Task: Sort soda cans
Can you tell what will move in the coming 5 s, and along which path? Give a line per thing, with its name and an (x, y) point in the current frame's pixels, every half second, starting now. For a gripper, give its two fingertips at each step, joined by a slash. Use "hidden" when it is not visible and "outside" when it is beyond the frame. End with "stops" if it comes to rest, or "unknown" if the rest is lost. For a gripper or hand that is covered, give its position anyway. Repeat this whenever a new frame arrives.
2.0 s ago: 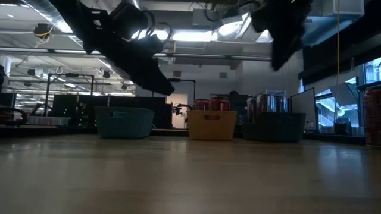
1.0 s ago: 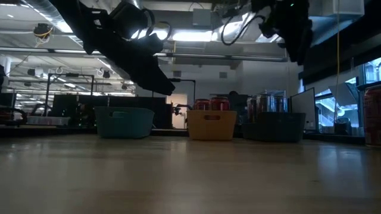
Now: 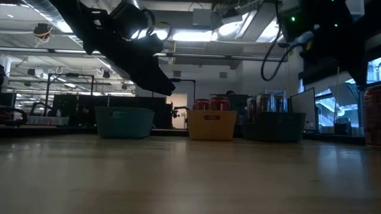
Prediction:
red soda can: (376, 116) (376, 116) (376, 116) (291, 102) (224, 93) (217, 88) (211, 84) (204, 89) (201, 107) (201, 115) (201, 115)
left gripper: (170, 95)/(176, 88) (170, 95)/(176, 88) (170, 95)/(176, 88) (176, 87)/(181, 80) (184, 84)/(189, 75) (178, 91)/(184, 83) (172, 97)/(179, 91) (169, 101)/(175, 97) stops
right gripper: (359, 87)/(366, 86) (374, 89)/(380, 92) (373, 90)/(380, 93) (299, 84)/(308, 82) (238, 78)/(249, 78) (224, 73)/(233, 72) (209, 68)/(216, 66) (198, 75)/(203, 72) (193, 94)/(198, 91) (192, 102)/(197, 99) (194, 98)/(203, 95)

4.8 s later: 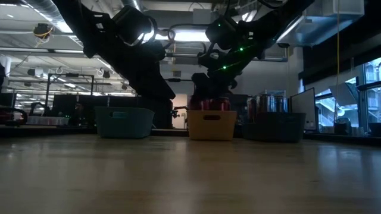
left gripper: (169, 101)/(176, 97) (169, 101)/(176, 97) (169, 101)/(176, 97) (169, 101)/(176, 97) (151, 86)/(148, 61) (86, 50)/(89, 29) outside outside outside outside outside
right gripper: (192, 101)/(198, 97) (196, 93)/(210, 92) (207, 60)/(207, 42) (232, 52)/(239, 25) (222, 65)/(226, 75) (213, 70)/(221, 79) (209, 81)/(216, 91) (206, 87)/(212, 97) (205, 85)/(211, 96) stops

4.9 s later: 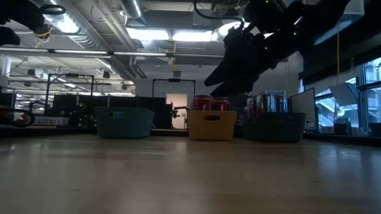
tall silver can: hidden hidden (100, 58) (122, 80) (129, 101) (136, 111) (140, 111) (137, 111) stops
left gripper: outside outside (90, 38)/(99, 29) (118, 65)/(124, 57) (128, 90)/(132, 84) (135, 96)/(138, 92) (141, 98)/(137, 93) (134, 89)/(130, 86) (132, 62)/(137, 59) (112, 31)/(109, 26) outside
right gripper: (204, 84)/(210, 95) (203, 82)/(210, 94) (202, 81)/(210, 93) (200, 84)/(209, 95) (194, 97)/(205, 104) (192, 93)/(202, 104) stops

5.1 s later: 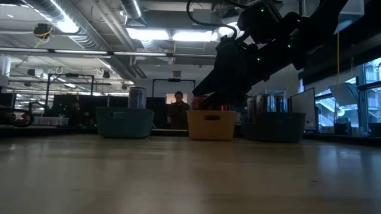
tall silver can: hidden hidden hidden hidden hidden hidden hidden (85, 55) (93, 66) (105, 84) (117, 102)
left gripper: outside outside outside outside outside outside outside (77, 35)/(83, 23) (87, 48)/(91, 37) (103, 69)/(104, 60) (118, 90)/(117, 83)
right gripper: (192, 93)/(201, 104) (192, 93)/(201, 104) (192, 93)/(201, 104) (192, 92)/(201, 104) (192, 92)/(201, 104) (192, 92)/(201, 104) (192, 92)/(201, 104) (192, 92)/(200, 103) (192, 91)/(199, 100) (191, 90)/(198, 98) (190, 89)/(197, 95)

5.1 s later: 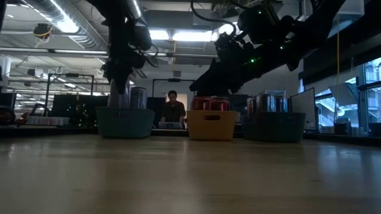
left gripper: (121, 95)/(120, 88) (121, 94)/(120, 88) (121, 94)/(120, 88) (122, 93)/(120, 88) (124, 76)/(126, 73) (128, 43)/(134, 36) (135, 34)/(139, 23) (143, 44)/(144, 32) (149, 50)/(149, 37) (151, 49)/(153, 34) (152, 49)/(153, 33)
right gripper: (189, 89)/(197, 95) (190, 89)/(197, 95) (190, 90)/(198, 96) (190, 90)/(198, 96) (190, 90)/(198, 96) (190, 90)/(198, 97) (224, 82)/(232, 87) (281, 70)/(290, 71) (339, 61)/(349, 59) outside outside

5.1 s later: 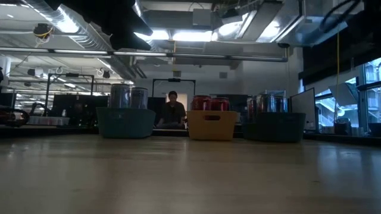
tall silver can: hidden hidden hidden (272, 60) (222, 54) (197, 54) (178, 56) (160, 62) (148, 84) (141, 104) (141, 111)
left gripper: (152, 49)/(153, 33) (152, 49)/(153, 33) (155, 49)/(157, 34) (167, 56)/(171, 40) (177, 76)/(185, 63) (159, 67)/(166, 54) (134, 52)/(137, 38) (114, 40)/(115, 25) (113, 42)/(113, 28) (113, 44)/(114, 30) (114, 45)/(115, 31)
right gripper: outside outside outside (284, 32)/(304, 31) (230, 23)/(252, 28) (202, 24)/(222, 30) (181, 28)/(196, 32) (160, 37)/(172, 38) (143, 65)/(153, 62) (134, 82)/(143, 79) (133, 91)/(141, 87)

